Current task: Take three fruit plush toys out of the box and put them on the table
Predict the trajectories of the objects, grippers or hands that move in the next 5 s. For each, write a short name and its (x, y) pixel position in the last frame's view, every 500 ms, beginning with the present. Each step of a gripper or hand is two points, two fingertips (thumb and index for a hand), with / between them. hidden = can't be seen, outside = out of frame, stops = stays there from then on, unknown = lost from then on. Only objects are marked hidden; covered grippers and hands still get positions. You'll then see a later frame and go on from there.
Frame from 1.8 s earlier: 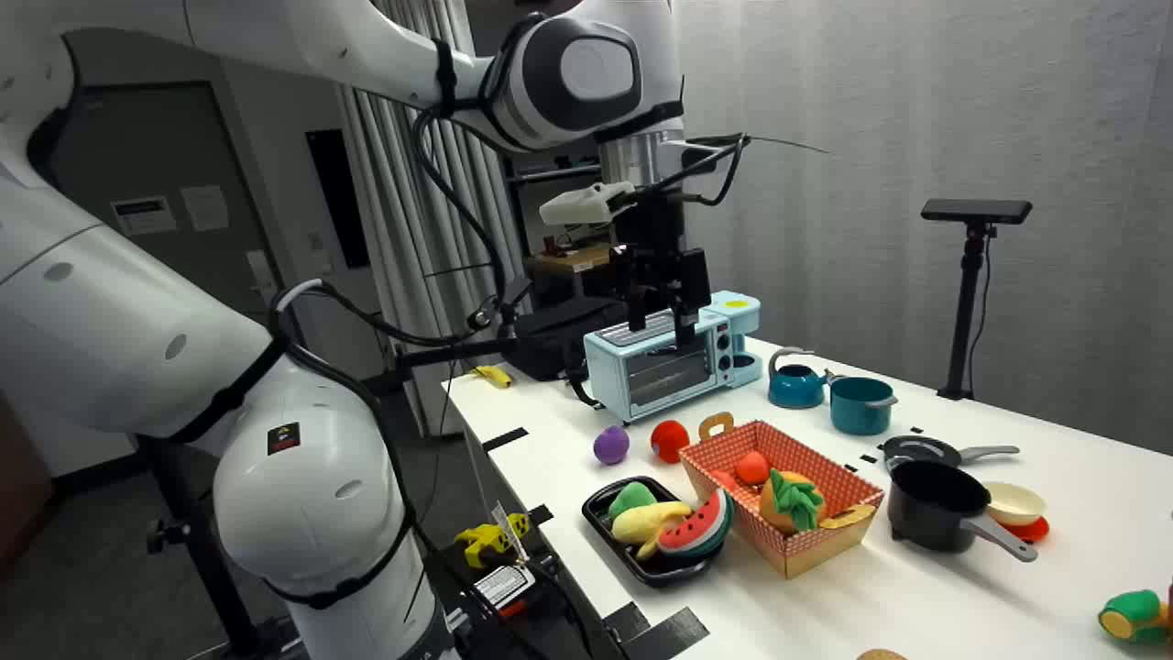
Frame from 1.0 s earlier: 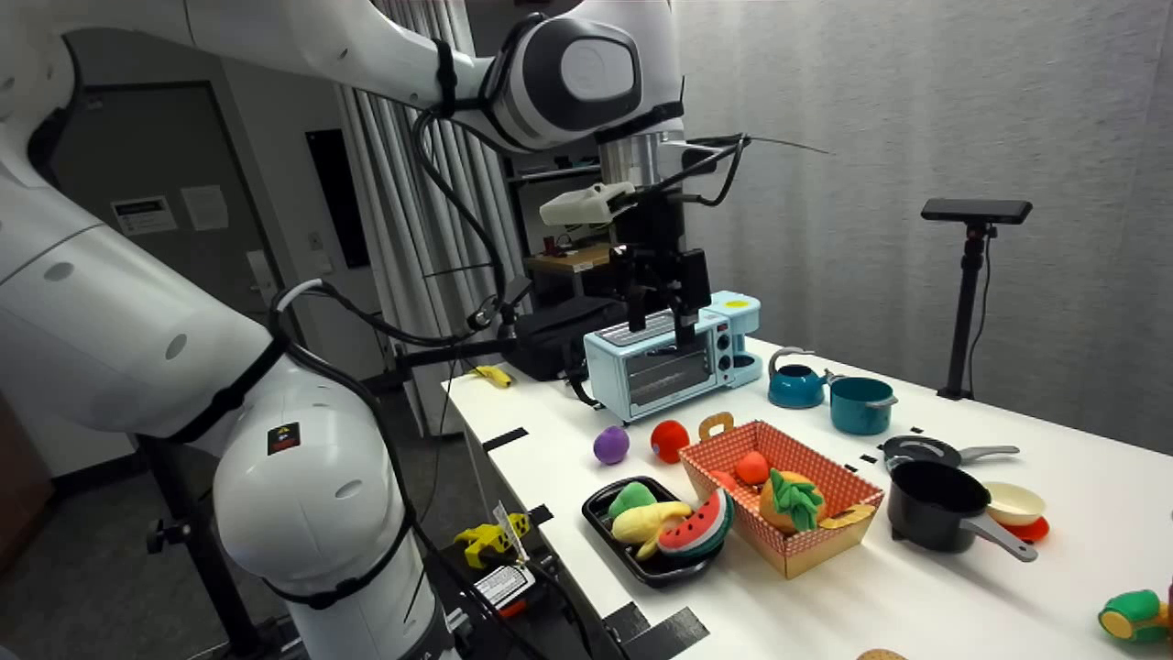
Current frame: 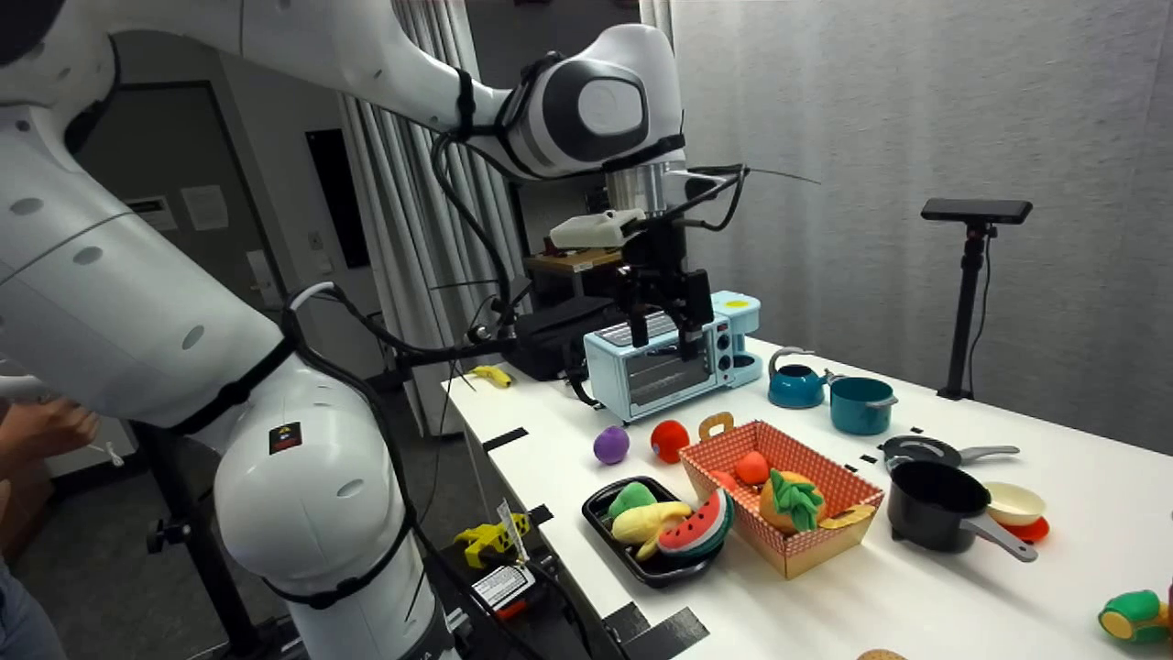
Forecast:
operator's hand: (55, 398)/(84, 411) (105, 409)/(135, 406) (161, 387)/(187, 391) (164, 376)/(175, 390) (166, 365)/(163, 389) (191, 358)/(189, 380) (226, 366)/(230, 382) (254, 389)/(260, 404) (265, 400)/(273, 415) (247, 383)/(251, 400) (208, 350)/(207, 370)
gripper: (690, 358)/(645, 346) (709, 394)/(664, 379) (731, 415)/(685, 399) (732, 419)/(686, 402) (734, 421)/(688, 404) (765, 440)/(715, 422) (788, 452)/(736, 435) (794, 471)/(742, 455) (813, 501)/(759, 487) (811, 514)/(767, 502) (796, 504)/(777, 500)

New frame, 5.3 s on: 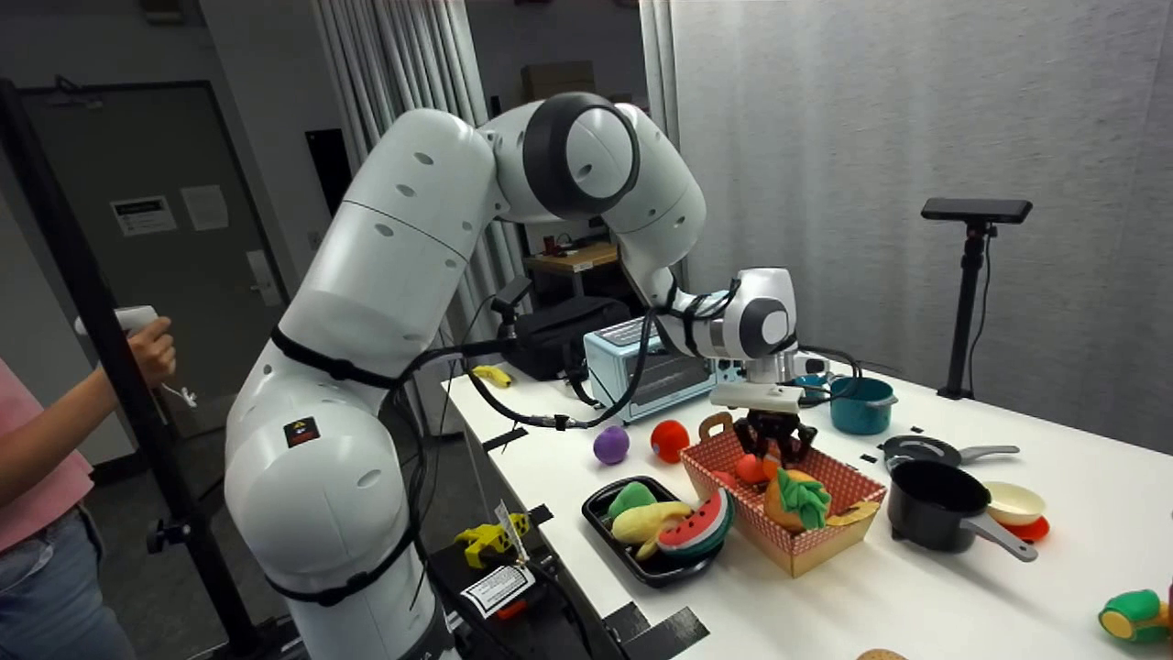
small orange plush fruit: (772, 466) (739, 412) (715, 411) (697, 435) (706, 446) hidden hidden hidden hidden hidden hidden
operator's hand: (167, 319)/(170, 337) (152, 287)/(159, 307) (168, 284)/(173, 307) (199, 295)/(198, 323) (200, 291)/(198, 319) (186, 284)/(186, 313) (183, 305)/(181, 333) (198, 348)/(190, 373) (214, 379)/(203, 400) (233, 376)/(228, 396) (252, 373)/(253, 391)
gripper: (784, 480)/(770, 477) (752, 420)/(741, 419) (710, 398)/(699, 398) (705, 420)/(680, 418) (720, 427)/(677, 423) (732, 416)/(688, 412) (756, 399)/(711, 394) (801, 406)/(754, 395) (813, 449)/(772, 428) (800, 466)/(764, 441) (790, 475)/(756, 448)

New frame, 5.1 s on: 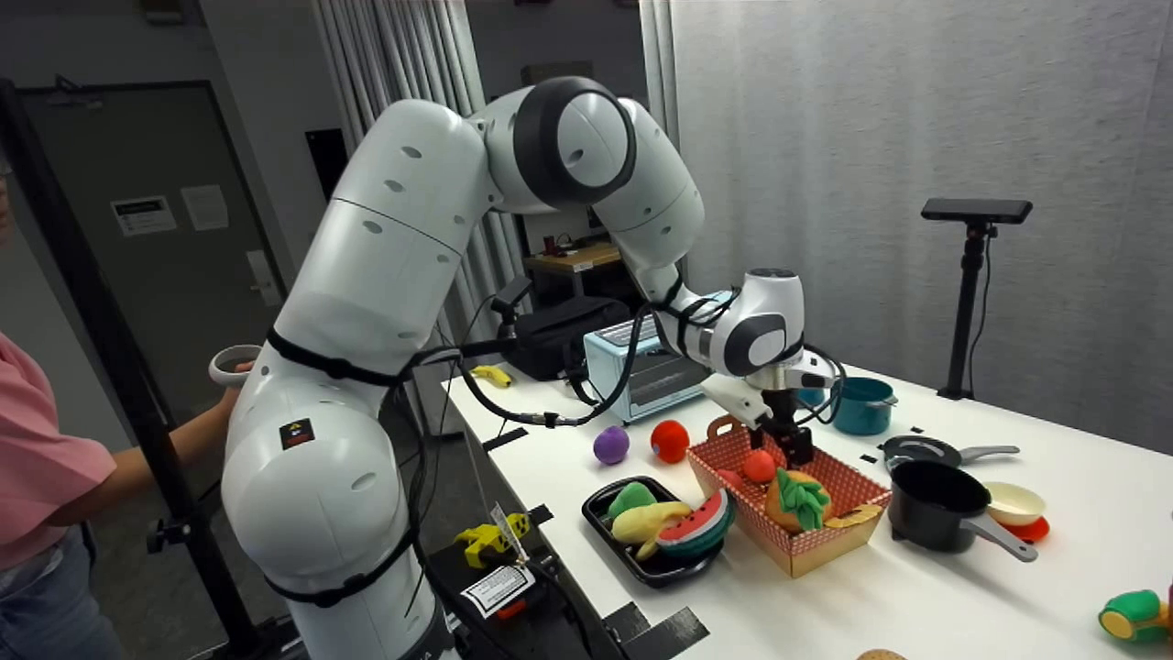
coral red plush fruit: (759, 467) (762, 470) (764, 473) (765, 469) (759, 436) (738, 391) (706, 395) (705, 417) (726, 401) (733, 399) (739, 398)
operator's hand: (255, 372)/(257, 391) (255, 376)/(256, 395) (255, 379)/(255, 400) (239, 357)/(231, 380) (178, 298)/(182, 320) (149, 275)/(159, 299) (159, 279)/(164, 309) (146, 283)/(150, 313) (129, 299)/(130, 329) (116, 341)/(120, 367) (114, 377)/(119, 399)
gripper: (790, 474)/(757, 448) (791, 479)/(758, 453) (783, 485)/(764, 470) (778, 481)/(772, 476) (771, 443)/(765, 440) (750, 386)/(744, 385) (719, 390)/(704, 387) (729, 394)/(692, 387) (751, 387)/(708, 381) (780, 397)/(733, 393) (801, 427)/(749, 424)

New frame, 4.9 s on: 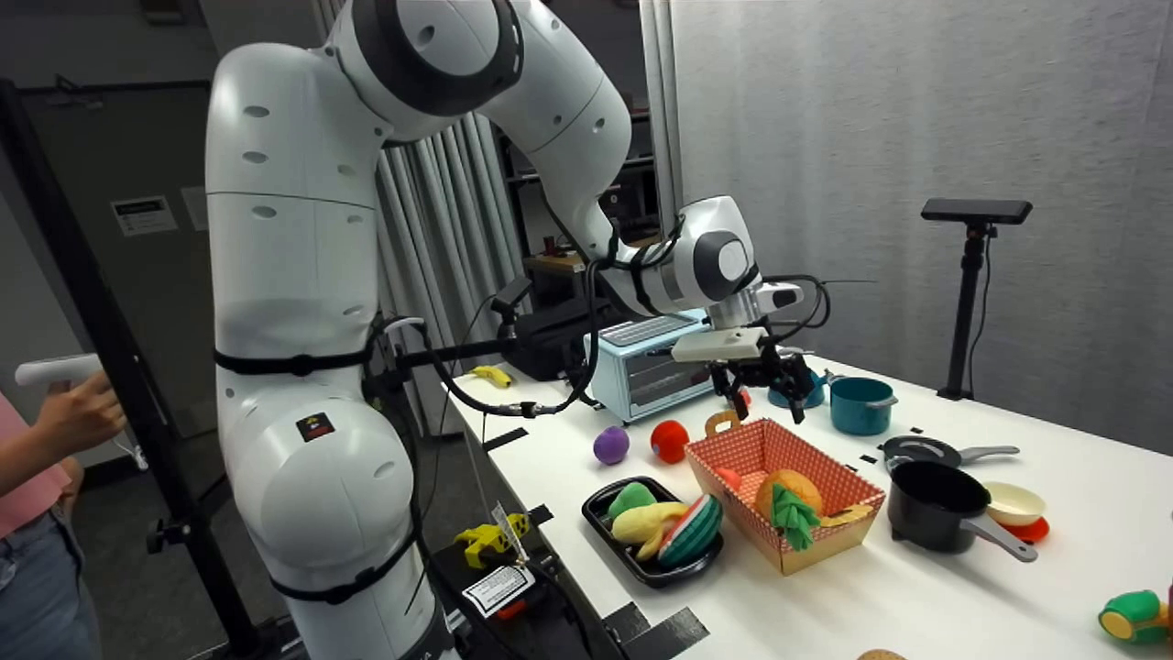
plush pineapple: (790, 506) (790, 506) (790, 506) (785, 503) (794, 491) (778, 421) (739, 385) (713, 394) (714, 426) stops
operator's hand: (106, 372)/(114, 394) (135, 390)/(134, 412) (163, 407)/(153, 429) (177, 408)/(168, 431) (161, 358)/(161, 379) (153, 287)/(165, 307) (175, 271)/(186, 288) (186, 258)/(195, 287) (167, 262)/(173, 293) (116, 286)/(124, 314) (60, 318)/(69, 345)
gripper: (797, 418)/(746, 416) (807, 454)/(753, 448) (808, 490)/(752, 479) (790, 507)/(755, 495) (780, 491)/(773, 488) (768, 424)/(762, 423) (733, 382)/(727, 382) (704, 385)/(696, 385) (719, 385)/(686, 384) (742, 374)/(698, 374) (764, 380)/(717, 378)

